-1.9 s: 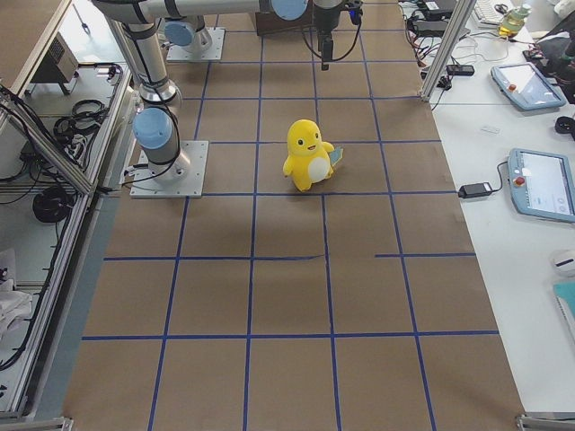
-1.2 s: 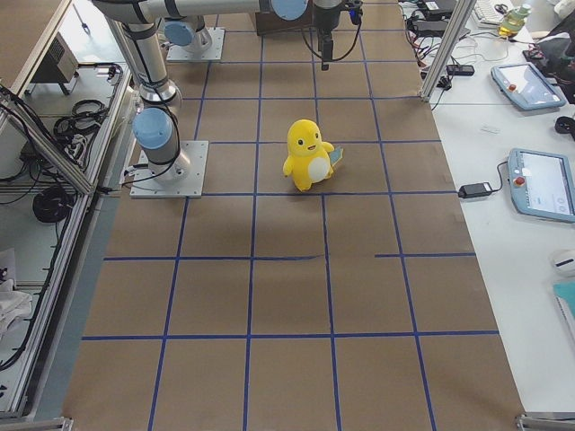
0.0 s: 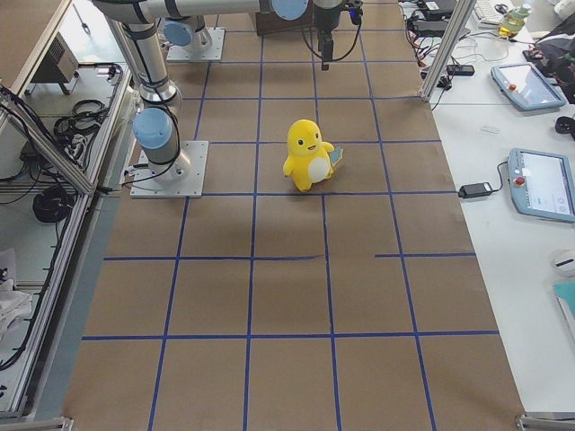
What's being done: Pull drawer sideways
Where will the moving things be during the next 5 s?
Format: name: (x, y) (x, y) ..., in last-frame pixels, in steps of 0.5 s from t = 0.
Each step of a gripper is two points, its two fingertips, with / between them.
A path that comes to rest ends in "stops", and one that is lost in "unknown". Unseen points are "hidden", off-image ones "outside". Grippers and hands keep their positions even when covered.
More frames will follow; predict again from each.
robot's left gripper: outside/(315, 0) outside/(313, 18) outside/(307, 18) outside/(298, 14) outside/(295, 12) outside/(293, 11) outside/(291, 8) stops

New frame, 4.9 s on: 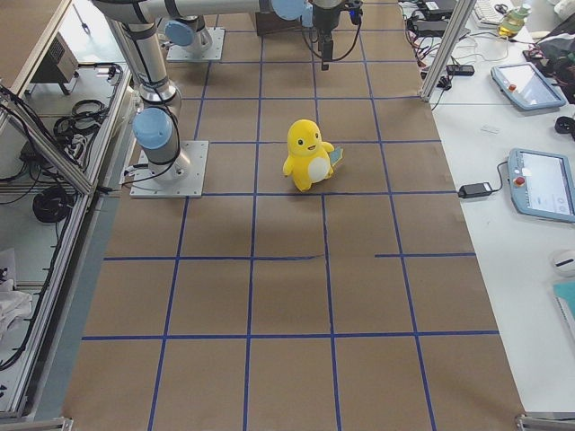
robot's left gripper: outside/(292, 4) outside/(293, 4) outside/(293, 4) outside/(293, 4) outside/(295, 5) (300, 2)/(298, 8) (301, 7)/(299, 13) (301, 9)/(299, 15) (303, 10)/(301, 16) (303, 10)/(301, 17) (303, 5)/(298, 20)

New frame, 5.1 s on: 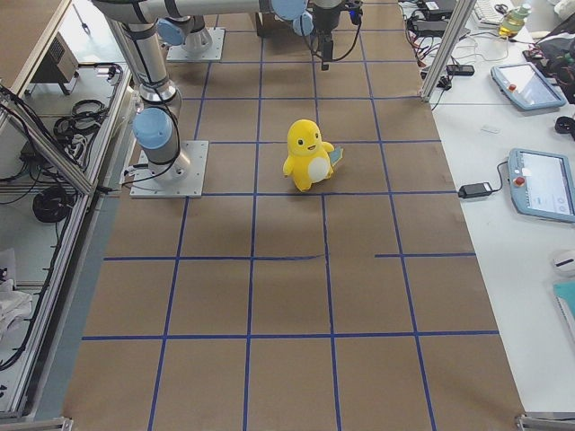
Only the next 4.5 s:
robot's left gripper: (304, 5)/(298, 20) (303, 3)/(298, 18) (303, 4)/(298, 19) (304, 3)/(298, 20) (304, 6)/(297, 26) (306, 11)/(301, 31) outside/(295, 11) outside outside outside

